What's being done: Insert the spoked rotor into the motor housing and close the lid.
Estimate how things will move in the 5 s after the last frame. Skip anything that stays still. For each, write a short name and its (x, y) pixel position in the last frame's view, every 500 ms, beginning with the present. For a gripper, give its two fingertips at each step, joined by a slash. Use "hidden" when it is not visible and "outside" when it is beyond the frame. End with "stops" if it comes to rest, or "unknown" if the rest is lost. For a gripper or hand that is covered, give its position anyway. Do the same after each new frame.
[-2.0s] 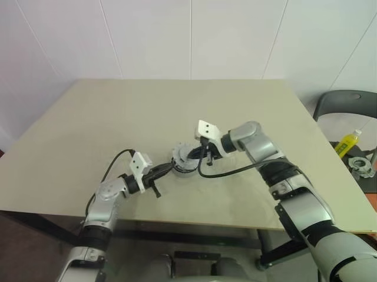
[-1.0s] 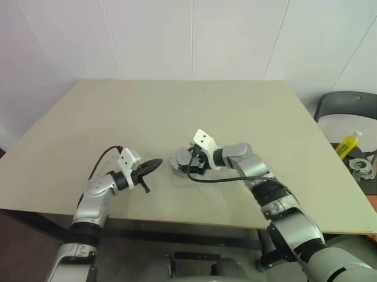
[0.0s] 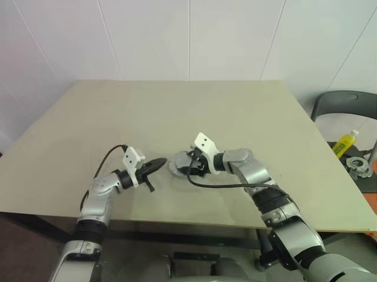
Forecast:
left gripper: (166, 158)/(167, 159) (162, 154)/(163, 155) (158, 150)/(159, 152) (157, 148)/(158, 150) (160, 150)/(161, 152) (162, 151)/(163, 153) (180, 143)/(181, 145) (187, 149)/(188, 151) (188, 152)/(189, 154) stops
right gripper: (187, 153)/(178, 170) (187, 151)/(178, 167) (187, 148)/(178, 164) (188, 146)/(180, 161) (188, 146)/(179, 161) (188, 146)/(180, 161) (190, 147)/(182, 162) (191, 147)/(182, 162) (191, 147)/(182, 162) (195, 148)/(185, 162) (214, 152)/(204, 163)

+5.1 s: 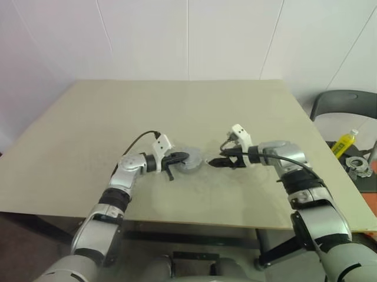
grey round lid: (188, 158) (188, 158) (188, 158) (187, 158) (181, 158) (178, 158) (179, 157) (179, 154) (183, 147) (182, 140) (180, 138)
grey motor housing: (188, 162) (188, 162) (188, 162) (187, 162) (181, 162) (178, 162) (179, 161) (179, 158) (183, 151) (182, 144) (180, 141)
left gripper: (188, 153)/(189, 155) (189, 154)/(190, 156) (188, 154)/(190, 156) (188, 155)/(189, 156) (184, 152)/(186, 153) (172, 147)/(173, 149) (169, 143)/(170, 145) (163, 136)/(164, 138) (160, 142)/(161, 144) (160, 137)/(161, 143) (163, 136)/(164, 145)
right gripper: (219, 153)/(208, 163) (196, 164)/(193, 166) (203, 165)/(191, 156) (199, 166)/(188, 152) (193, 167)/(183, 152) (190, 168)/(180, 154) (188, 169)/(180, 159) (187, 168)/(180, 161) (189, 161)/(182, 154) (187, 154)/(181, 147) (184, 152)/(178, 145)

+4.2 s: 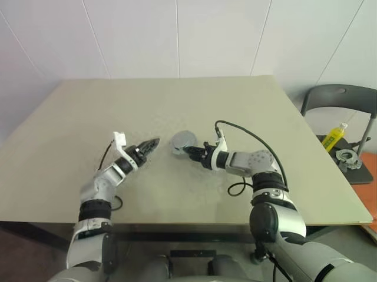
grey round lid: (184, 142) (181, 139) (179, 137) (176, 135) (176, 134) (176, 132) (175, 131) (172, 129) (160, 129) (131, 130) (103, 132)
grey motor housing: (184, 145) (181, 143) (179, 141) (176, 139) (176, 137) (176, 136) (175, 134) (172, 133) (160, 132) (132, 134) (104, 136)
left gripper: (158, 138)/(159, 141) (162, 137)/(162, 144) (165, 136)/(165, 146) (168, 135)/(168, 149) (168, 133)/(168, 145) (168, 131)/(168, 142) (168, 130)/(168, 140) (165, 127)/(165, 138) (153, 127)/(154, 137) (126, 129)/(128, 138) (100, 130)/(103, 138)
right gripper: (188, 156)/(183, 149) (186, 154)/(180, 146) (183, 151)/(177, 144) (180, 150)/(174, 142) (179, 149)/(173, 140) (178, 148)/(171, 138) (177, 147)/(168, 132) (174, 146)/(165, 133) stops

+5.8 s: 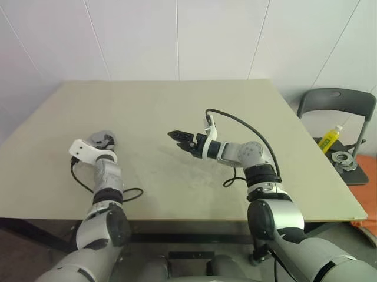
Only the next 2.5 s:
grey round lid: (101, 140) (108, 140) (108, 140) (108, 140) (110, 140) (113, 139)
grey motor housing: (103, 143) (109, 143) (109, 143) (109, 143) (111, 143) (114, 142)
left gripper: (106, 135)/(108, 142) (105, 138)/(132, 133) (132, 128)/(152, 128) (150, 130)/(166, 140) (155, 138)/(168, 152) (155, 139)/(167, 153)
right gripper: (176, 143)/(167, 133) (181, 136)/(174, 132) (209, 127)/(193, 132) (210, 130)/(196, 142) (211, 138)/(199, 153) (211, 140)/(200, 156)

